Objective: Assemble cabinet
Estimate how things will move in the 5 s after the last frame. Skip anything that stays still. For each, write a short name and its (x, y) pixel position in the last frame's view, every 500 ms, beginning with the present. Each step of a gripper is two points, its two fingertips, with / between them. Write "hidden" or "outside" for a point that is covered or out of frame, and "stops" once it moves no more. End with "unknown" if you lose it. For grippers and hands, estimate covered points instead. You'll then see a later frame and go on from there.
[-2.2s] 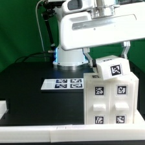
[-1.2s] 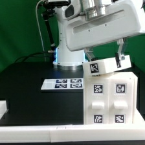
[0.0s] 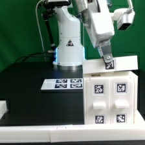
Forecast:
white cabinet top block: (110, 65) (110, 66) (111, 67) (111, 67) (111, 67) (111, 67) (111, 67) (111, 67) (110, 67) (110, 68) (109, 68)
gripper: (106, 63)/(109, 62) (109, 62)/(108, 62) (110, 54)/(110, 51) (105, 55)/(118, 50) (101, 55)/(130, 48) (96, 55)/(132, 48) (97, 55)/(128, 51) (101, 57)/(122, 54) (108, 62)/(115, 59) (110, 68)/(114, 64) (109, 68)/(113, 65)

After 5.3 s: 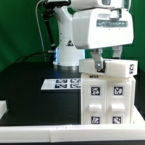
white cabinet body with doors: (108, 103) (109, 102) (110, 102) (111, 102) (111, 102) (111, 101) (110, 101) (110, 100) (108, 101) stops
gripper: (102, 68)/(114, 65) (99, 68)/(119, 66) (97, 68)/(121, 66) (98, 68)/(122, 65) (99, 68)/(119, 66) (103, 68)/(116, 66) (110, 67)/(110, 66) (112, 66)/(106, 68) (114, 61)/(106, 62) (113, 58)/(106, 56) (106, 59)/(123, 53)

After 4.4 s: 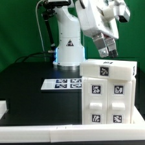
gripper: (114, 57)/(106, 56) (108, 58)/(118, 54) (104, 59)/(131, 51) (101, 59)/(136, 50) (101, 58)/(136, 50) (103, 57)/(128, 53) (107, 62)/(120, 59) (106, 68)/(116, 64) (105, 68)/(113, 65) (100, 67)/(116, 64) (97, 67)/(119, 65)

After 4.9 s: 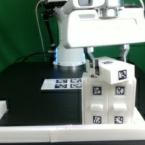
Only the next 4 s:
white cabinet top block: (111, 70) (109, 70) (101, 68) (102, 66) (107, 66) (107, 67) (107, 68) stops
white cabinet body with doors: (109, 102) (108, 102) (105, 100) (107, 99) (109, 99) (107, 99) (105, 98) stops
gripper: (98, 67)/(119, 65) (94, 67)/(118, 64) (89, 66)/(113, 63) (93, 64)/(111, 62) (100, 65)/(113, 63) (108, 64)/(108, 65) (110, 64)/(103, 66) (112, 63)/(103, 65) (115, 57)/(106, 58)

